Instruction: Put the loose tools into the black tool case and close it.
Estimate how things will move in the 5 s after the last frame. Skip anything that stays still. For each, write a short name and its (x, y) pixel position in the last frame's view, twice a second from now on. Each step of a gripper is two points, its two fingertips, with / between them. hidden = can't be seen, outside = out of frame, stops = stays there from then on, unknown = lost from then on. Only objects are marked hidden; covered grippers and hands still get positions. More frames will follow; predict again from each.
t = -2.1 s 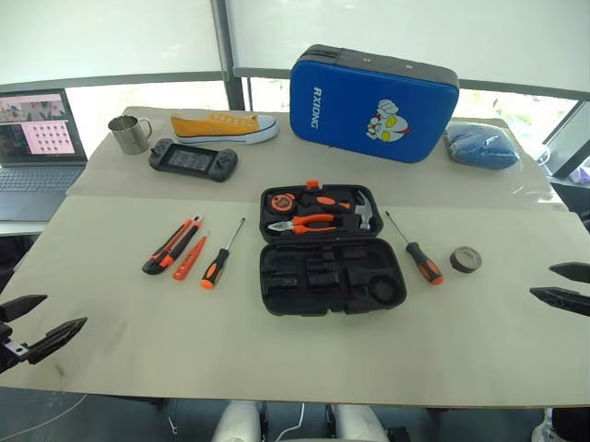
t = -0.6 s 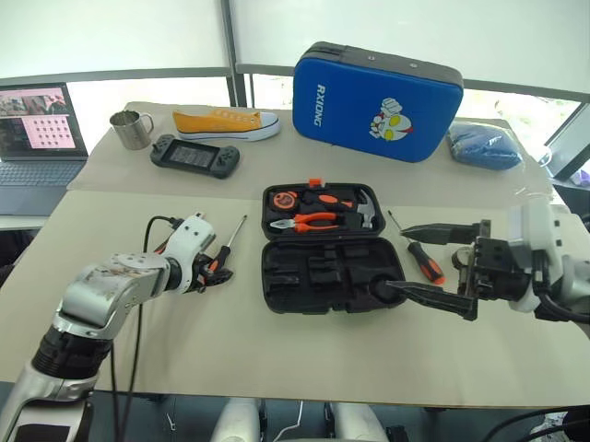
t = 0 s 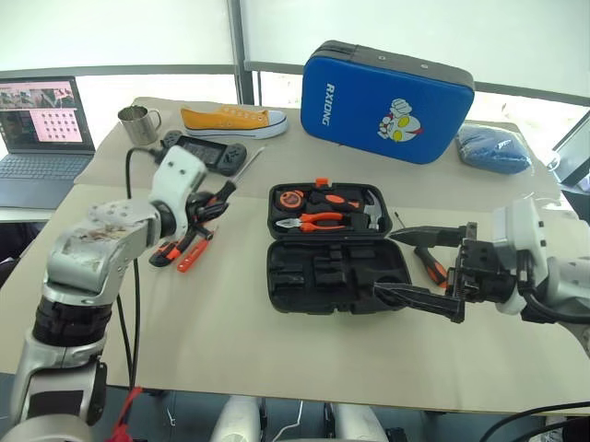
orange-black screwdriver: (230, 185) (306, 244) (316, 251) (318, 247) (318, 247) (319, 247) (322, 248) (318, 248) stops
left gripper: (218, 197)/(229, 204) (282, 246)/(286, 255) (294, 247)/(296, 257) (298, 244)/(299, 254) (306, 241)/(303, 247) (314, 243)/(309, 246) (317, 245)/(313, 249) (298, 227)/(298, 244) (246, 218)/(254, 267) (256, 222)/(265, 271) (257, 215)/(270, 264)
right gripper: (389, 236)/(373, 285) (396, 241)/(378, 286) (407, 243)/(384, 284) (409, 243)/(385, 283) (410, 244)/(386, 283) (411, 248)/(387, 286) (413, 247)/(389, 285) (445, 257)/(417, 288) (521, 275)/(486, 293) (444, 257)/(417, 271) (433, 255)/(422, 263)

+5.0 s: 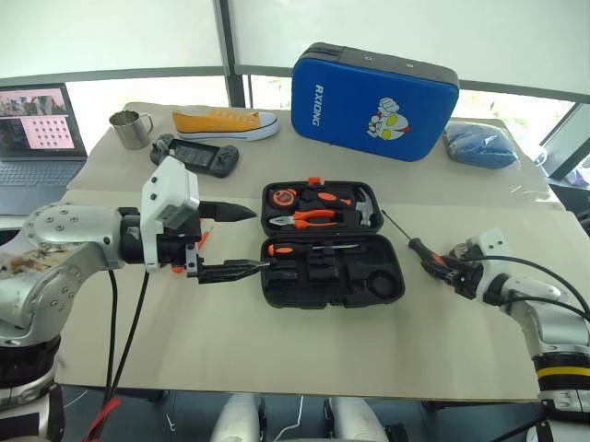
orange-black screwdriver: (416, 245) (398, 217) (340, 251) stops
left gripper: (257, 215)/(270, 264) (243, 225)/(254, 272) (244, 228)/(253, 276) (244, 224)/(254, 273) (245, 223)/(255, 273) (246, 224)/(256, 274) (248, 224)/(257, 272) (247, 224)/(257, 272) (171, 260)/(196, 295) (137, 272)/(169, 295) (162, 251)/(191, 268)
right gripper: (433, 255)/(422, 263) (417, 222)/(409, 233) (360, 244)/(359, 256) (360, 235)/(361, 262) (345, 234)/(348, 254) (334, 244)/(336, 250) (334, 249)/(336, 254) (338, 236)/(338, 243) (353, 222)/(355, 250) (362, 222)/(362, 265) (361, 228)/(355, 272)

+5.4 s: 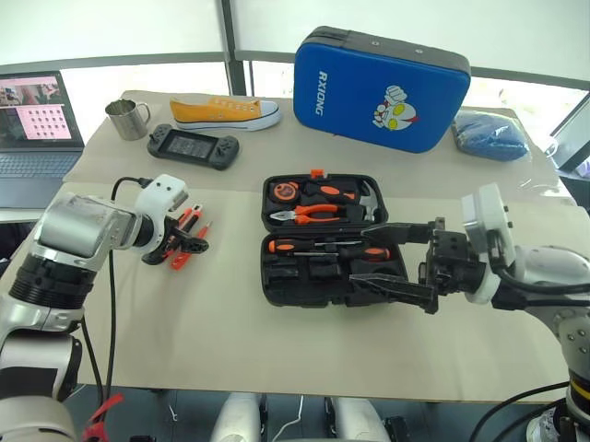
orange voltage tester pen: (191, 248) (191, 248) (191, 248) (191, 248) (196, 246) (245, 237) (306, 239) (307, 248) (308, 258) stops
left gripper: (182, 235)/(208, 246) (182, 237)/(212, 249) (184, 240)/(214, 252) (185, 244)/(218, 256) (192, 243)/(202, 249) (237, 233)/(246, 241) (294, 233)/(299, 245) (296, 243)/(301, 255) (299, 252)/(303, 264) (302, 254)/(305, 265) (307, 249)/(308, 257)
right gripper: (360, 232)/(349, 277) (360, 231)/(347, 276) (360, 230)/(347, 275) (360, 230)/(347, 274) (360, 229)/(348, 274) (371, 248)/(358, 294) (378, 263)/(364, 308) (379, 259)/(361, 304) (380, 255)/(359, 299) (380, 253)/(358, 296) (380, 251)/(358, 293)

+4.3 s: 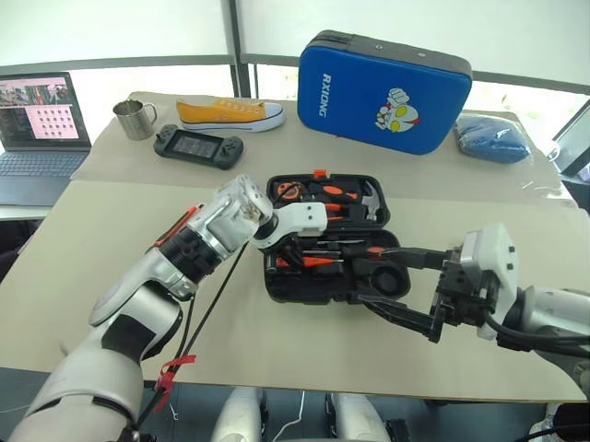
orange-black utility knife: (179, 231) (179, 231) (179, 231) (179, 231) (179, 231) (178, 232) (177, 233) (175, 234) (170, 230) (221, 223) (323, 265)
left gripper: (300, 256)/(303, 268) (305, 251)/(307, 260) (310, 246)/(310, 253) (309, 251)/(309, 256) (307, 256)/(306, 262) (276, 250)/(280, 258) (199, 233)/(217, 246) (123, 215)/(155, 235) (147, 226)/(169, 240) (201, 225)/(209, 242) (295, 257)/(295, 283)
right gripper: (380, 253)/(358, 297) (380, 252)/(358, 294) (381, 250)/(358, 291) (381, 250)/(359, 291) (381, 252)/(359, 293) (374, 250)/(354, 292) (355, 244)/(341, 287) (337, 237)/(328, 283) (338, 245)/(326, 291) (347, 253)/(333, 300) (363, 275)/(350, 320)

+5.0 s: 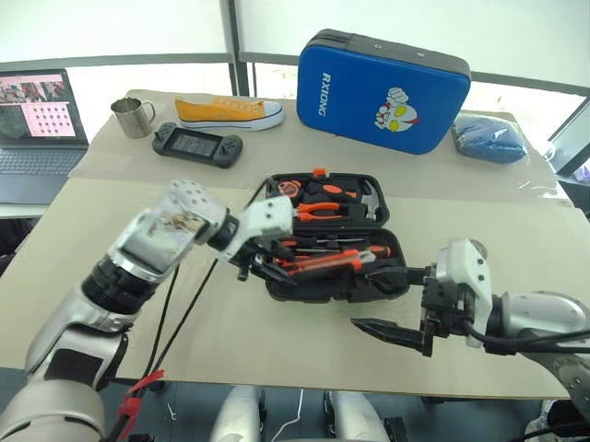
orange-black utility knife: (323, 265) (325, 278) (322, 284) stops
black tape roll: (472, 253) (472, 253) (472, 253) hidden hidden hidden hidden hidden (465, 250) (466, 250) (418, 264)
left gripper: (295, 257)/(295, 283) (300, 267)/(300, 291) (297, 263)/(299, 297) (304, 266)/(303, 286) (310, 273)/(307, 279) (307, 270)/(305, 279) (293, 245)/(296, 268) (279, 220)/(286, 258) (272, 202)/(282, 251) (274, 197)/(285, 250) (277, 208)/(286, 261)
right gripper: (363, 275)/(350, 320) (368, 276)/(352, 321) (370, 275)/(352, 320) (370, 272)/(352, 317) (372, 268)/(353, 313) (382, 265)/(361, 307) (428, 260)/(403, 293) (474, 255)/(444, 280) (489, 249)/(460, 267) (461, 241)/(442, 253) (412, 262)/(398, 273)

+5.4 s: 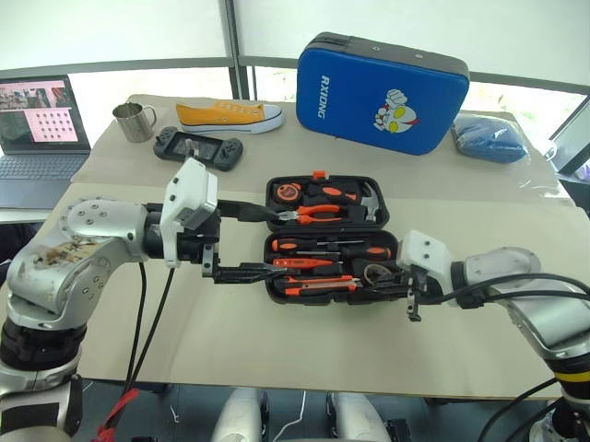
orange-black screwdriver: (316, 244) (316, 244) (316, 244) (316, 244) (313, 246) (307, 258) (304, 290) stops
orange-black screwdriver: (343, 252) (343, 252) (343, 252) (343, 252) (341, 256) (337, 270) (334, 304) stops
orange voltage tester pen: (306, 262) (306, 262) (306, 262) (306, 262) (302, 265) (294, 279) (289, 313) stops
orange-black utility knife: (318, 285) (318, 285) (318, 285) (318, 285) (314, 289) (306, 304) (302, 343) (302, 349) (302, 349) (301, 346) (301, 344)
black tape roll: (380, 275) (387, 277) (388, 280) (388, 280) (385, 285) (379, 303) (383, 343) stops
black tool case: (332, 239) (332, 239) (332, 239) (332, 239) (329, 242) (323, 255) (321, 288) stops
left gripper: (279, 216)/(288, 270) (278, 216)/(287, 270) (279, 216)/(287, 270) (260, 238)/(262, 261) (250, 255)/(249, 261) (249, 273)/(248, 280) (240, 307)/(239, 314) (224, 264)/(239, 279) (236, 246)/(258, 258) (250, 245)/(260, 253) (256, 244)/(257, 250)
right gripper: (373, 279)/(363, 289) (380, 272)/(371, 297) (383, 263)/(375, 305) (396, 250)/(394, 268) (400, 249)/(401, 254) (395, 271)/(396, 279) (401, 310)/(402, 319) (423, 280)/(411, 300) (396, 243)/(376, 258) (385, 242)/(375, 251) (383, 246)/(382, 251)

